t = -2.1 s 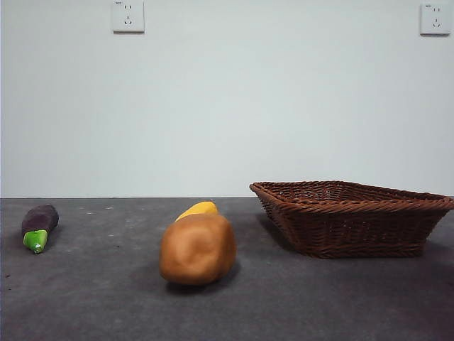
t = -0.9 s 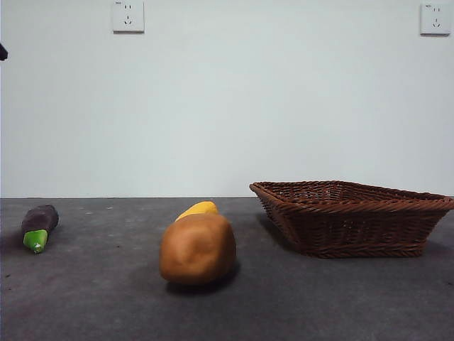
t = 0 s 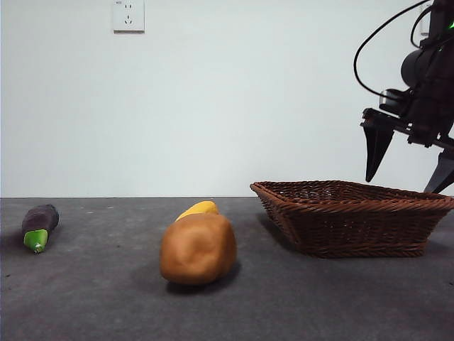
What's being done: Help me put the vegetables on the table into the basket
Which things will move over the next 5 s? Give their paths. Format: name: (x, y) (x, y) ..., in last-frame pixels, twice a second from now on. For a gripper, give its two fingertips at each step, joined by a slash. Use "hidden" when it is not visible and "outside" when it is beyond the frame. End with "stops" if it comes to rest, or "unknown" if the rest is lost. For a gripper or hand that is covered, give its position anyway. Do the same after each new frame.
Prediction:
brown wicker basket: (353, 217) (353, 217) (361, 209) (382, 138) (387, 120) (389, 111) (389, 110) (394, 118) (393, 126) (366, 116) (372, 122)
yellow corn cob: (196, 216) (196, 216) (196, 216) (196, 216) (196, 216) (196, 216) (193, 217) (234, 160) (303, 89) (303, 107) (312, 134)
left gripper: outside outside (6, 157)/(46, 138) (151, 175)/(204, 156) (169, 198)/(221, 189) (174, 216)/(224, 210) (179, 219)/(207, 217) (218, 158)/(250, 158) (286, 95)/(319, 82) (276, 107)/(312, 95) (237, 107)/(295, 80)
right gripper: (368, 182)/(423, 195) (370, 199)/(397, 198) (395, 185)/(405, 183) (418, 111)/(428, 109) (426, 92)/(436, 89) (431, 82)/(441, 79) (433, 79)/(443, 76) (440, 86)/(450, 82) (435, 88)/(443, 83) (402, 84)/(412, 77) (407, 88)/(417, 80)

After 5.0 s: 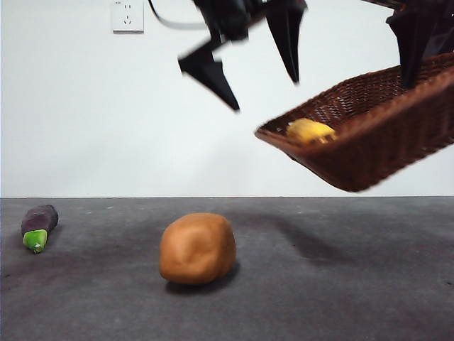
brown wicker basket: (372, 122) (374, 123) (373, 124) (372, 124) (372, 124) (342, 113) (298, 103) (320, 111) (335, 114) stops
yellow corn cob: (312, 134) (317, 136) (314, 134) (314, 134) (314, 134) (272, 125) (222, 113) (245, 122) (262, 128) stops
brown potato: (197, 249) (197, 249) (195, 249) (192, 249) (201, 166) (261, 12) (276, 60) (291, 98) (307, 113) (309, 117) (309, 117)
left gripper: (238, 111)/(296, 83) (210, 14)/(272, 2) (171, 143)/(236, 127) (163, 259)/(228, 264) (167, 169)/(238, 175) (234, 35)/(291, 8) (247, 81)/(313, 59) (137, 22)/(204, 13) (23, 96)/(93, 92) (5, 179)/(67, 174) (3, 227)/(54, 223)
right gripper: (407, 88)/(417, 80) (411, 89)/(420, 81) (406, 89)/(416, 80) (404, 88)/(414, 80) (404, 88)/(414, 80) (371, 84)/(381, 76) (325, 72)/(336, 65) (344, 79)/(355, 71) (359, 85)/(370, 75) stops

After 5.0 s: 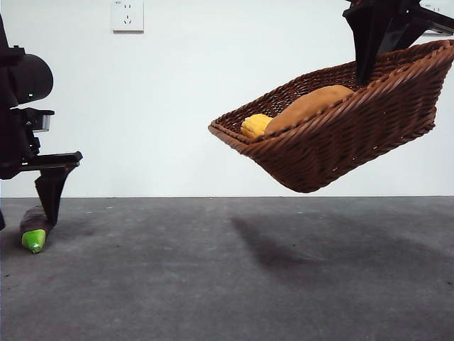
brown wicker basket: (337, 114) (337, 114) (335, 114) (313, 99) (288, 95) (319, 128) (350, 192) (356, 215) stops
yellow corn cob: (262, 129) (262, 129) (262, 129) hidden hidden (242, 136) (289, 187) (298, 201) stops
brown potato: (309, 117) (309, 117) (308, 117) (280, 93) (255, 87) (284, 124) (324, 188) (333, 206) stops
purple eggplant with green stem: (37, 227) (50, 222) (139, 71) (230, 38) (233, 50) hidden (325, 165) hidden hidden hidden hidden
left gripper: (3, 229)/(53, 225) (36, 221)/(59, 217) (115, 75)/(141, 59) (210, 50)/(237, 24) (205, 56)/(236, 26) (175, 29)/(206, 0) outside outside outside outside outside
right gripper: (362, 86)/(372, 76) (362, 86)/(372, 76) (359, 85)/(369, 75) (339, 69)/(350, 61) (315, 62)/(327, 53) (342, 95)/(354, 88) (376, 168)/(386, 164) (382, 197)/(403, 196) (387, 167)/(427, 169) (414, 69)/(429, 75) outside

